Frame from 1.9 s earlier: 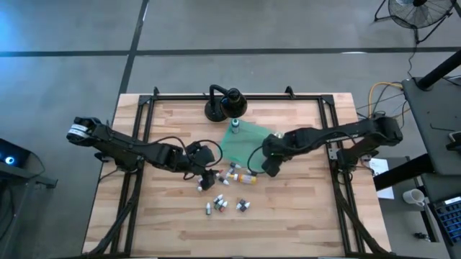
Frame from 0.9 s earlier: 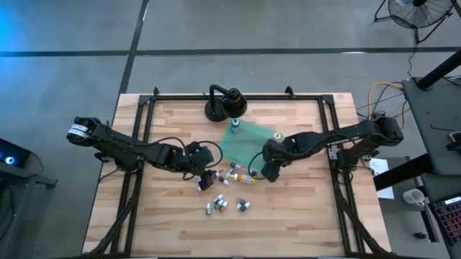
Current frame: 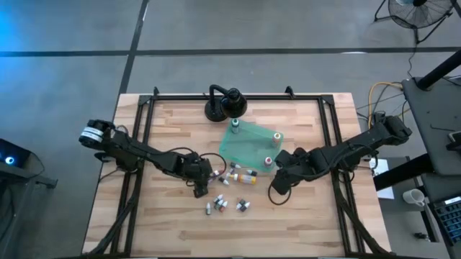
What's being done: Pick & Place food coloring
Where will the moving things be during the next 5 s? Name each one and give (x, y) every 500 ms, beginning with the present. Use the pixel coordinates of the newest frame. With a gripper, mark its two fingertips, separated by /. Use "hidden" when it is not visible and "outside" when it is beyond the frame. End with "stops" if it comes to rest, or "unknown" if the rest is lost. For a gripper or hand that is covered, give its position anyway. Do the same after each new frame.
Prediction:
magenta food coloring bottle: (213, 175) (216, 173) (218, 171) (229, 169) (240, 166) (251, 164) (251, 163) (251, 161) (252, 160) (254, 153) (265, 143)
robot's left gripper: (205, 173)/(208, 182) (206, 174)/(208, 181) (214, 171)/(214, 176) (232, 163)/(232, 169) (242, 164)/(242, 169) (246, 163)/(246, 169) (247, 162)/(246, 168) (247, 161)/(247, 167) (246, 158)/(246, 164) (231, 148)/(234, 158) (219, 158)/(223, 167)
robot's right gripper: (276, 176)/(283, 167) (276, 176)/(282, 167) (268, 173)/(272, 164) (258, 174)/(259, 163) (255, 172)/(257, 161) (255, 172)/(257, 161) (254, 167)/(256, 157) (254, 164)/(256, 158) (254, 164)/(255, 158) (261, 153)/(264, 148) (272, 141)/(275, 138)

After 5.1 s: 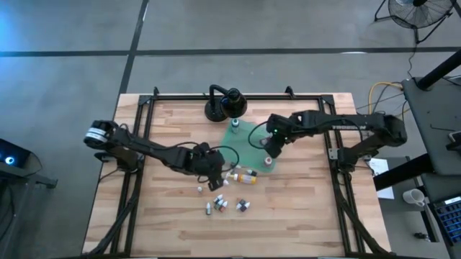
magenta food coloring bottle: (266, 142) hidden hidden hidden hidden hidden hidden (267, 151) stops
robot's left gripper: (219, 161)/(223, 170) (210, 164)/(215, 172) (211, 167)/(217, 174) (211, 167)/(216, 174) (208, 166)/(213, 174) (201, 165)/(206, 173) (209, 165)/(211, 174) (234, 174)/(233, 184) (236, 172)/(236, 181) stops
robot's right gripper: (272, 143)/(275, 139) (277, 150)/(279, 147) (273, 152)/(276, 148) (269, 152)/(273, 148) (267, 151)/(271, 146) (265, 143)/(269, 136) (276, 160)/(279, 152) (288, 171)/(293, 164) (289, 175)/(294, 168) (288, 171)/(293, 165) (288, 171)/(293, 164)

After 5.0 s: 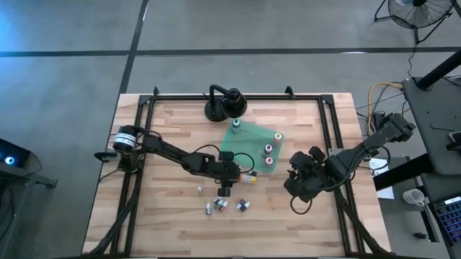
yellow-orange food coloring bottle: (243, 178) (243, 178) (239, 171) hidden (158, 194) (158, 197) (160, 197) (161, 196) (161, 196) hidden hidden
robot's left gripper: (238, 174)/(237, 180) (237, 175)/(237, 179) (225, 169)/(225, 173) (178, 168)/(180, 173) (151, 193)/(154, 197) (153, 199)/(155, 203) (159, 194)/(163, 201) (170, 186)/(174, 193) (160, 183)/(168, 187) (156, 188)/(164, 191) (157, 192)/(165, 195)

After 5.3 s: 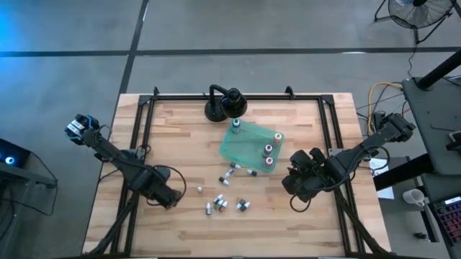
robot's left gripper: (157, 195)/(165, 199) (159, 197)/(167, 200) (158, 199)/(165, 202) (161, 198)/(165, 200) (177, 187)/(182, 189) (205, 153)/(209, 156) (223, 141)/(226, 144) (224, 148)/(226, 152) (224, 148)/(227, 153) (222, 144)/(225, 151) (202, 170)/(199, 178)

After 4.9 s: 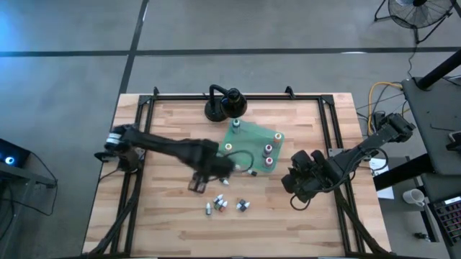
robot's left gripper: (208, 165)/(206, 173) (202, 182)/(199, 190) (201, 186)/(198, 193) (202, 186)/(200, 192) (201, 186)/(200, 191) (202, 186)/(200, 191) (201, 187)/(201, 189) (207, 168)/(207, 170) (232, 126)/(232, 128) (242, 137)/(242, 139) (245, 143)/(245, 145)

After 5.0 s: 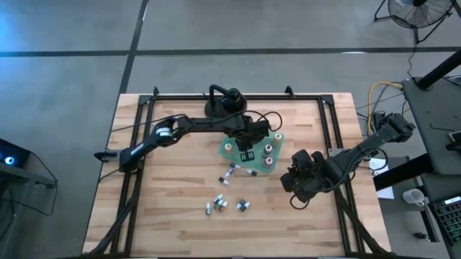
robot's left gripper: (245, 143)/(245, 145) (245, 146)/(246, 148) (246, 145)/(246, 148) (246, 145)/(247, 149) (248, 139)/(249, 145) (230, 149)/(230, 155) (206, 181)/(210, 186) (202, 195)/(207, 197) (196, 198)/(200, 202) (192, 195)/(195, 200) (187, 185)/(190, 189)
robot's right gripper: (288, 168)/(292, 166) (289, 168)/(292, 166) (289, 168)/(292, 166) (289, 168)/(292, 166) (289, 168)/(292, 166) (289, 169)/(292, 166) (289, 170)/(292, 168) (288, 172)/(291, 169) (277, 186)/(278, 183) (266, 195)/(269, 192) (258, 205)/(260, 204)

